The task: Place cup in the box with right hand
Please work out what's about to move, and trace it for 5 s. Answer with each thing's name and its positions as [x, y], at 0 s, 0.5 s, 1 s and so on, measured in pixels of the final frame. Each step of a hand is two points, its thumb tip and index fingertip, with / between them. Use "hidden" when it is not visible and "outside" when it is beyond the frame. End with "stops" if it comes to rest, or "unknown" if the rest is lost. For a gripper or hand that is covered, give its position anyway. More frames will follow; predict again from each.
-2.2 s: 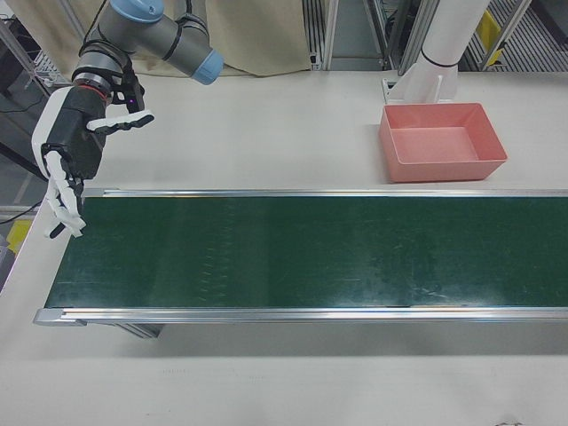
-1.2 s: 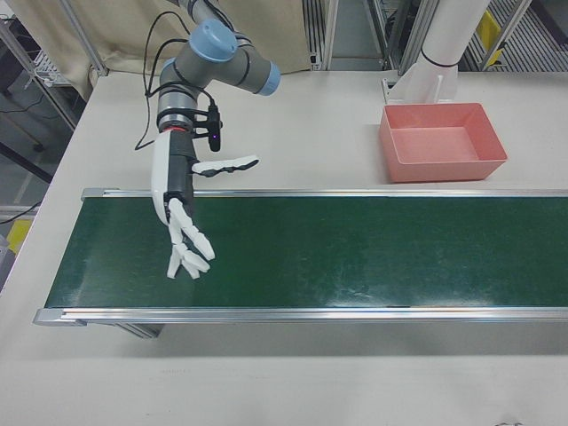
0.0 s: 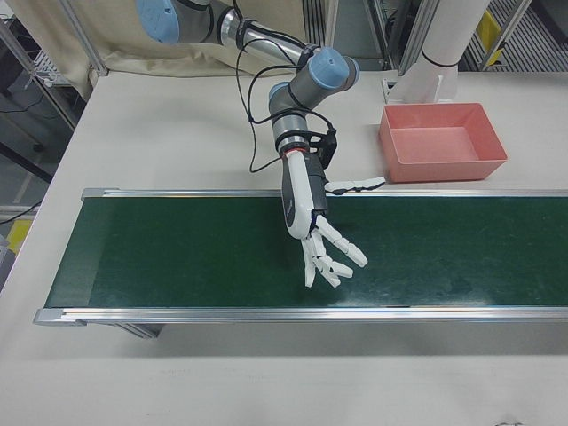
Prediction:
blue plastic cup: hidden hidden hidden hidden [563, 234] [544, 228] [517, 225] [481, 224] [443, 224] [405, 224] [392, 213]
five-fingered robot hand: [384, 182]/[366, 264] [386, 183]/[366, 269] [387, 186]/[367, 272] [388, 191]/[370, 271] [389, 194]/[373, 270] [392, 192]/[378, 269] [394, 192]/[379, 270] [396, 193]/[381, 270] [399, 192]/[386, 269] [401, 192]/[390, 267] [401, 190]/[394, 253]

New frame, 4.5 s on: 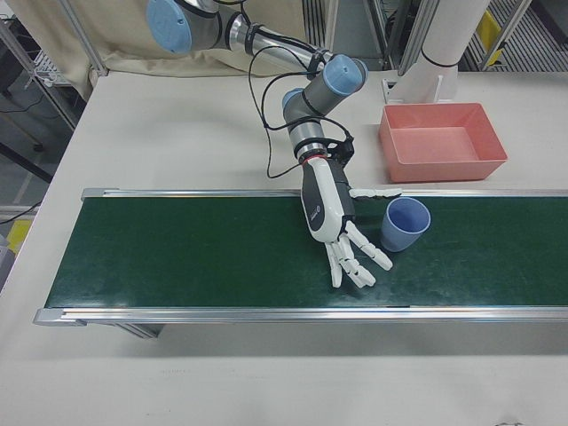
blue plastic cup: [405, 224] [392, 213] [380, 203] [400, 170] [454, 114] [469, 94] [472, 85] [454, 112] [430, 152] [438, 147] [447, 142]
five-fingered robot hand: [401, 192]/[390, 267] [401, 190]/[394, 253] [400, 187]/[397, 239] [424, 158]/[427, 200] [471, 101]/[484, 138] [485, 77]/[501, 117] [488, 64]/[506, 110] [478, 61]/[499, 115] [463, 63]/[488, 124] [362, 73]/[350, 148] [261, 84]/[212, 173]

